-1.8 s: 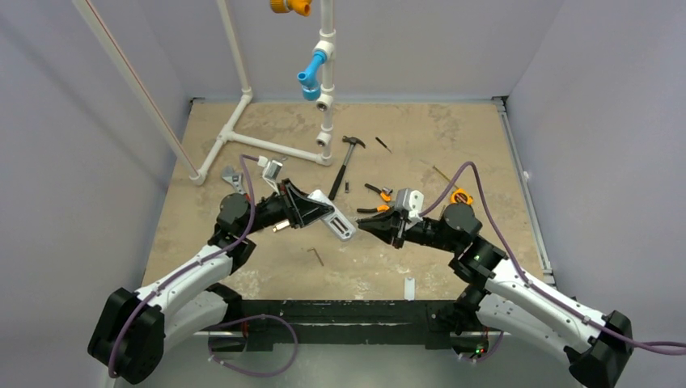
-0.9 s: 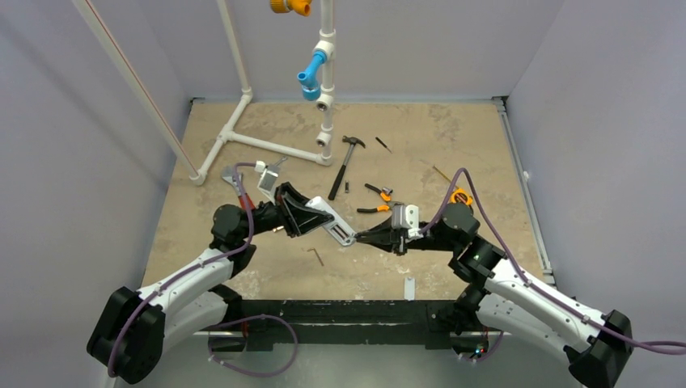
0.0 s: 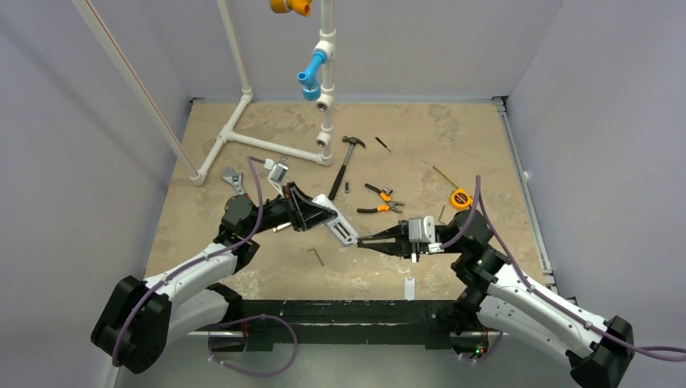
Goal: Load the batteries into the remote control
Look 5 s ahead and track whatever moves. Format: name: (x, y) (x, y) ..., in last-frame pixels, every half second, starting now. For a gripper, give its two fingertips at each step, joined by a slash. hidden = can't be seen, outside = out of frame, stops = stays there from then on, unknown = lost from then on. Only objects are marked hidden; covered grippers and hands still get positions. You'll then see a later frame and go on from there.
white remote control: (336, 220) (337, 218) (339, 216) (340, 215) (343, 218) (344, 219) (344, 220) (346, 220) stops
small black battery: (357, 241) (361, 239) (369, 210) (385, 185) (368, 195) (354, 217) (350, 225) stops
robot's left gripper: (336, 209)/(337, 212) (337, 207)/(338, 209) (339, 207)/(339, 209) (339, 205)/(340, 207) (342, 206)/(344, 206) (344, 209)/(347, 208) (344, 211)/(347, 209) (347, 211)/(349, 209) stops
robot's right gripper: (358, 243)/(358, 240) (363, 241)/(363, 238) (367, 227)/(367, 224) (384, 186)/(384, 186) (365, 190)/(366, 190) (352, 219)/(353, 217) (348, 225)/(349, 223) (353, 224)/(354, 222) stops

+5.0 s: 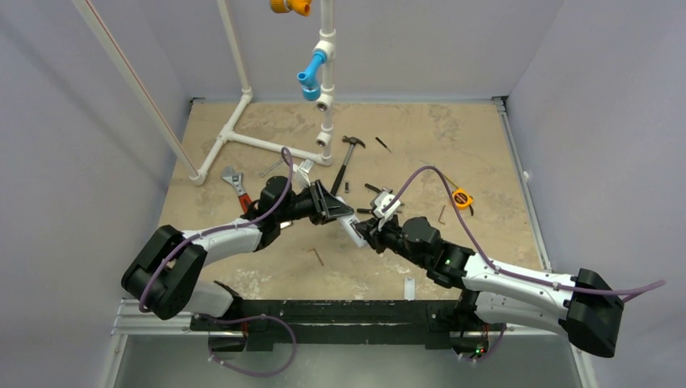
white remote control: (349, 222) (349, 222) (352, 223) (352, 229) (352, 238) (349, 248) (346, 259) (349, 258) stops
small black battery: (355, 227) (356, 228) (357, 229) (357, 238) (356, 246) (353, 258) (350, 270) (353, 268) stops
robot's left gripper: (351, 212)/(353, 210) (351, 212)/(353, 210) (353, 213)/(355, 211) (351, 221)/(354, 219) (353, 227)/(355, 225) (348, 241)/(351, 241) (350, 249)/(352, 248) (354, 247)/(356, 247) stops
robot's right gripper: (356, 227)/(359, 224) (356, 228)/(360, 223) (356, 230)/(364, 221) (354, 227)/(365, 215) (358, 229)/(367, 213) (358, 256)/(359, 240) (356, 268)/(354, 252) (351, 265)/(350, 256) stops

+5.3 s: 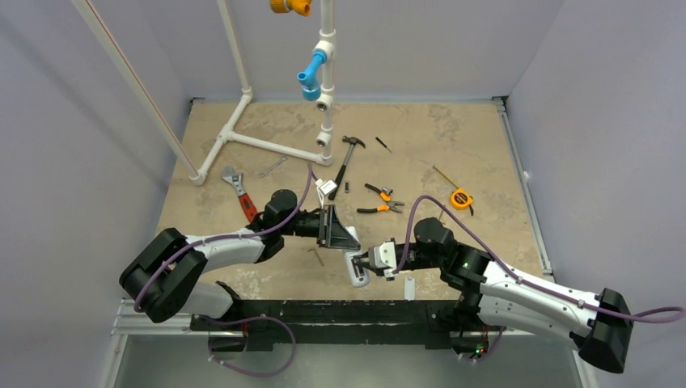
white remote control: (355, 257) (355, 257) (353, 256) (353, 250) (352, 245) (351, 246) (345, 242) (336, 243) (327, 243) stops
small black battery: (358, 267) (358, 267) (357, 265) (356, 260) (355, 257) (354, 257) (350, 252) (342, 251) (334, 251) stops
robot's left gripper: (359, 245)/(360, 245) (359, 246)/(360, 245) (357, 243)/(358, 243) (357, 239)/(357, 238) (356, 235)/(356, 234) (353, 235)/(354, 235) (348, 232)/(349, 232) (337, 232)/(338, 230) (326, 232)/(328, 230) stops
robot's right gripper: (354, 263)/(353, 259) (354, 264)/(354, 259) (353, 262)/(353, 257) (350, 258)/(350, 254) (351, 259)/(350, 254) (358, 266)/(357, 260) (363, 234)/(371, 220) (371, 186)/(385, 182) (349, 187)/(363, 185) (341, 187)/(351, 186) (344, 183)/(349, 183)

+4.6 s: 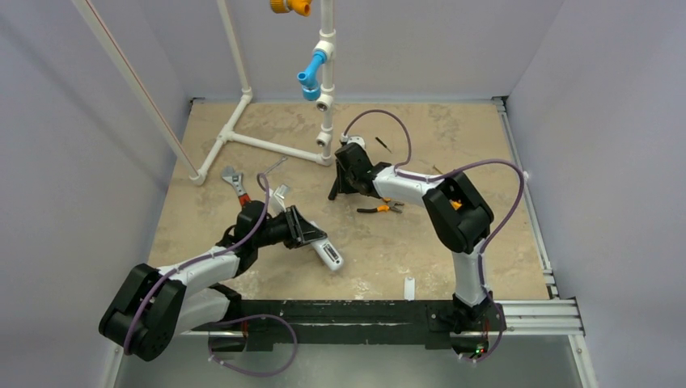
robot's right gripper: (341, 186)/(350, 185) (346, 184)/(348, 183) (352, 191)/(354, 191) (344, 214)/(345, 213) (359, 249)/(360, 248) (365, 261)/(367, 258) (362, 267)/(370, 259) (359, 243)/(370, 240) (368, 246)/(379, 243) (364, 248)/(377, 250) (360, 256)/(371, 262)

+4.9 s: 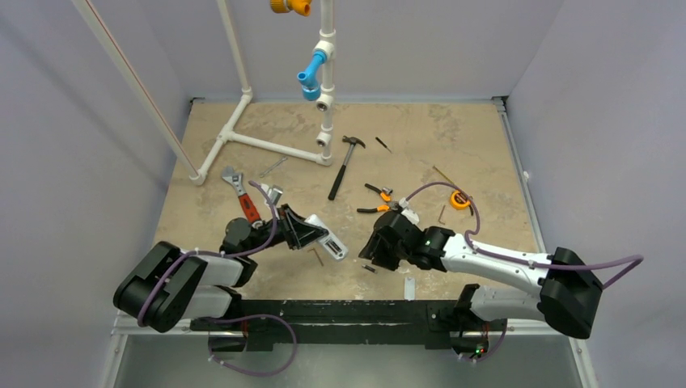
small black battery: (369, 269) (369, 269) (369, 269) hidden (366, 260) (361, 252) (357, 248) hidden hidden hidden (358, 234)
robot's right gripper: (360, 254)/(371, 260) (354, 256)/(364, 263) (354, 259)/(366, 267) (359, 262)/(372, 270) (360, 253)/(373, 261) (362, 247)/(370, 251) (359, 245)/(361, 245) (357, 246)/(362, 245) (358, 247)/(361, 246) (369, 248)/(371, 247) (361, 235)/(363, 234)

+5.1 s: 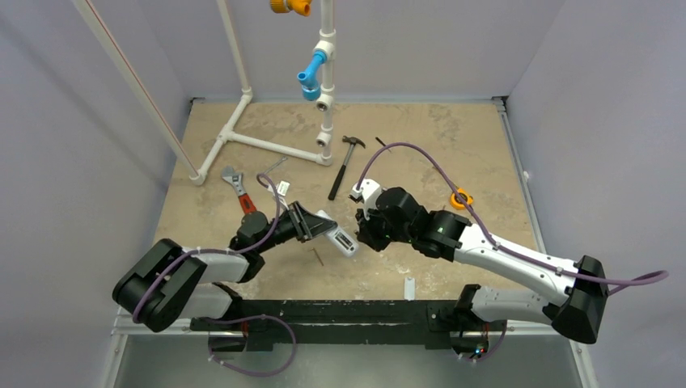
small black battery: (358, 234) (349, 241) (345, 244) (346, 245) (346, 245) (347, 245) (349, 246) (349, 249) stops
robot's right gripper: (359, 236)/(360, 235) (350, 241)/(351, 239) (347, 247)/(348, 246) (346, 248)/(348, 246) (347, 247)/(349, 244) (347, 247)/(351, 242) (344, 237)/(353, 225) (357, 244)/(359, 232) (358, 261)/(356, 252) stops

